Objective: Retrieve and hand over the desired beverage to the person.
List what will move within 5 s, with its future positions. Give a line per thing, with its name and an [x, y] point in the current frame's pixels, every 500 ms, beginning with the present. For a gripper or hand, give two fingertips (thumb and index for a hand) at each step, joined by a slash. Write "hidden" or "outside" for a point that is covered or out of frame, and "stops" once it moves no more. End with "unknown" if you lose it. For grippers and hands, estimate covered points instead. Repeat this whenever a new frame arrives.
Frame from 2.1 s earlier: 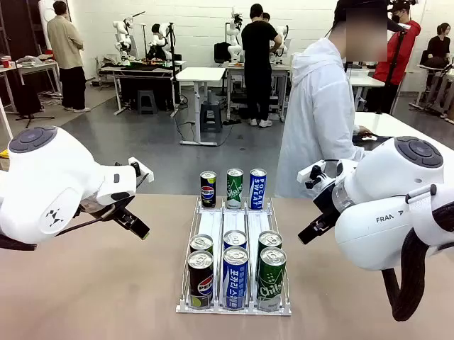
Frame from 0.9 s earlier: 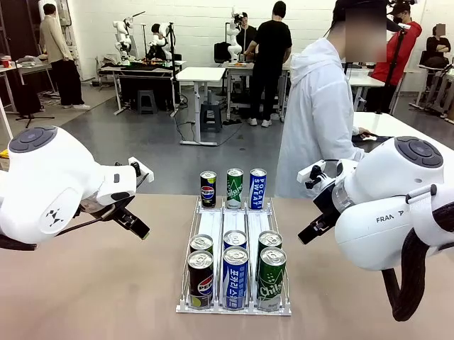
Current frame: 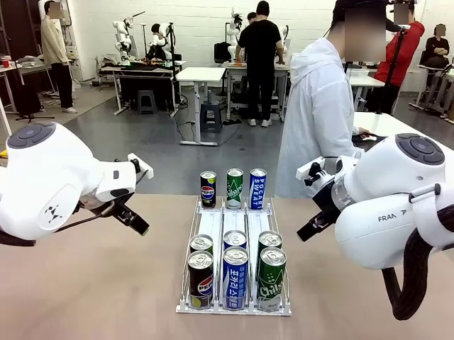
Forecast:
black serving tray: [390, 151] [390, 151] [390, 151] [385, 144] [375, 143] [362, 141] [327, 138] [287, 136] [251, 134] [235, 135] [232, 138]
hand on the left: outside outside [414, 164]/[409, 169] [403, 153]/[401, 158] [377, 149]/[382, 155] [345, 144]/[349, 151] [291, 135]/[290, 140] [245, 128]/[242, 133] [210, 125]/[207, 130] [190, 125]/[187, 131] [181, 127]/[178, 135]
hand on the right: [370, 134]/[365, 136] outside [370, 133]/[363, 136] [367, 126]/[361, 129] [370, 124]/[363, 128] [375, 125]/[367, 130] [361, 128]/[356, 134] [333, 129]/[329, 136] [302, 127]/[299, 135] [290, 127]/[287, 136] [289, 128]/[286, 138]
robot's left gripper: [145, 232]/[123, 216] [138, 176]/[114, 159] [141, 133]/[115, 115] [142, 140]/[116, 121] [120, 123]/[104, 121] [32, 91]/[27, 103] [1, 84]/outside [6, 87]/outside stops
robot's right gripper: [326, 221]/[302, 237] [340, 174]/[312, 193] [362, 124]/[328, 144] [362, 123]/[328, 143] [396, 125]/[374, 121] outside outside stops

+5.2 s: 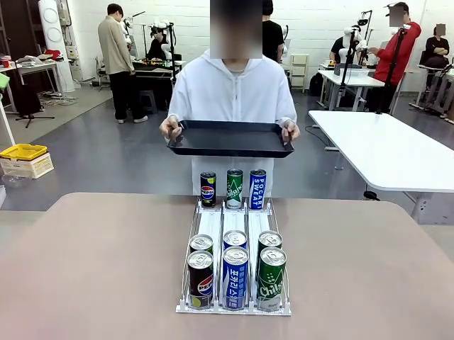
black Pepsi can: [208, 189] [208, 189] [208, 189] [208, 189] [208, 189] [208, 189] [208, 189] [207, 165] [208, 151] [209, 137] [209, 132]
hand on the left: [177, 128]/[174, 137] [171, 132]/[168, 141] [174, 131]/[171, 139] [184, 128]/[182, 135] [193, 138]/[198, 144] [201, 153]/[215, 157] [204, 173]/[218, 177] [202, 148]/[217, 154] [203, 132]/[218, 137] [204, 116]/[220, 119] [206, 111]/[221, 115]

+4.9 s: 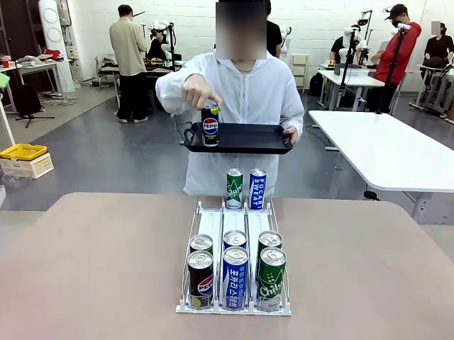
black Pepsi can: [210, 125] [210, 158] [211, 190] stops
hand on the left: [205, 103]/[221, 106] [206, 139]/[220, 142] [206, 174]/[220, 175] [194, 154]/[201, 158] [181, 135]/[182, 142] [181, 134]/[182, 142] [183, 134]/[183, 142] [190, 132]/[187, 140] [192, 130]/[189, 137] [192, 130]/[189, 137] outside
robot's left gripper: [6, 86]/outside [6, 86]/outside [6, 86]/outside [6, 86]/outside [6, 86]/outside [57, 121]/[45, 127] [160, 211]/[127, 205] [192, 214]/[151, 211] [191, 214]/[150, 211] [191, 215]/[151, 211] [206, 232]/[160, 229]

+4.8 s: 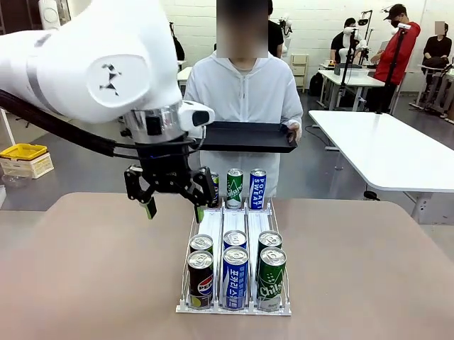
black Pepsi can: [201, 280] [201, 280] [201, 280] [201, 280] [201, 280] [201, 280] [201, 280] [200, 280] [198, 279] [198, 279] [197, 268]
robot's left gripper: [200, 221]/[157, 217] [212, 249]/[167, 247] [217, 254]/[175, 255] [219, 256]/[176, 256] [217, 256]/[176, 255] [217, 259]/[177, 257] [217, 264]/[177, 261] [213, 265]/[181, 263] [208, 268]/[188, 267] [203, 269]/[193, 268] [210, 258]/[185, 257]

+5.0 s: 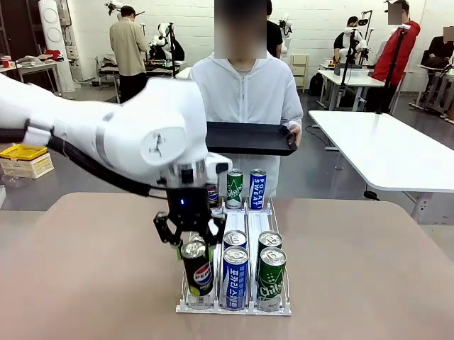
black serving tray: [241, 138] [241, 137] [242, 138] [239, 148] [233, 172] [232, 173] [231, 174] [231, 175] [232, 174] stops
black Pepsi can: [197, 268] [196, 207] [183, 166] [181, 146] [190, 142] [205, 139] [220, 136] [226, 136] [219, 139] [212, 142] [202, 143]
black Pepsi can: [201, 261] [200, 280] stops
hand on the left: outside outside [188, 126]/[185, 134] outside [170, 147]/[164, 166] [169, 149]/[163, 169] [169, 150]/[162, 171] [168, 152]/[162, 172] [166, 153]/[164, 170] stops
hand on the right: [290, 130]/[292, 140] [290, 128]/[292, 137] [294, 125]/[294, 137] [297, 132]/[298, 149] [297, 153]/[302, 174] [297, 154]/[301, 175] [296, 154]/[301, 176] [297, 155]/[301, 176] [298, 155]/[303, 175] stops
robot's left gripper: [210, 258]/[185, 257] [210, 191]/[182, 191] [197, 151]/[168, 147] [194, 134]/[167, 129] [205, 129]/[178, 125] [243, 119]/[217, 116] [244, 122]/[218, 118] [243, 121]/[218, 118] [243, 123]/[218, 119] [226, 134]/[205, 129] [213, 131]/[193, 128]

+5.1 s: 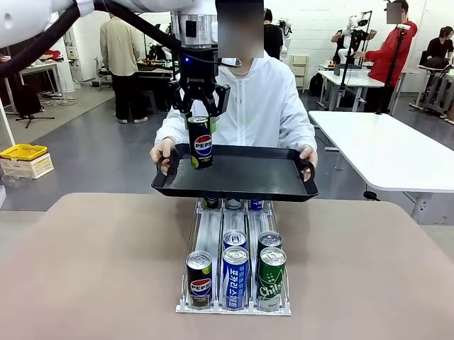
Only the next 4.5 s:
black serving tray: [235, 173] [238, 172] [238, 171] [239, 173] [239, 171] [237, 162] [233, 147] [230, 138] [230, 140] [232, 142]
black Pepsi can: [200, 142] [198, 154] [197, 161] [199, 163] [199, 162] [199, 152] [199, 137] [200, 129] [203, 132] [205, 133]
hand on the left: [167, 155]/[166, 169] [167, 156]/[167, 170] [168, 156]/[167, 170] [169, 157]/[169, 171] [169, 155]/[169, 170] [171, 146]/[170, 160] [173, 133]/[172, 145] [177, 126]/[175, 136] [182, 129]/[179, 138] [184, 131]/[182, 140]
hand on the right: [302, 157]/[306, 175] [302, 156]/[309, 174] [302, 157]/[309, 172] [304, 159]/[310, 174] [303, 159]/[310, 174] [299, 151]/[304, 164] [293, 137]/[294, 149] [287, 129]/[286, 140] [282, 133]/[283, 142] [282, 136]/[283, 145]
robot's left gripper: [212, 133]/[192, 130] [209, 144]/[189, 141] [209, 150]/[189, 147] [215, 151]/[186, 147] [216, 150]/[184, 145] [217, 139]/[184, 133] [209, 81]/[171, 75] [153, 111]/[120, 102] [140, 133]/[107, 125] [141, 133]/[108, 125]

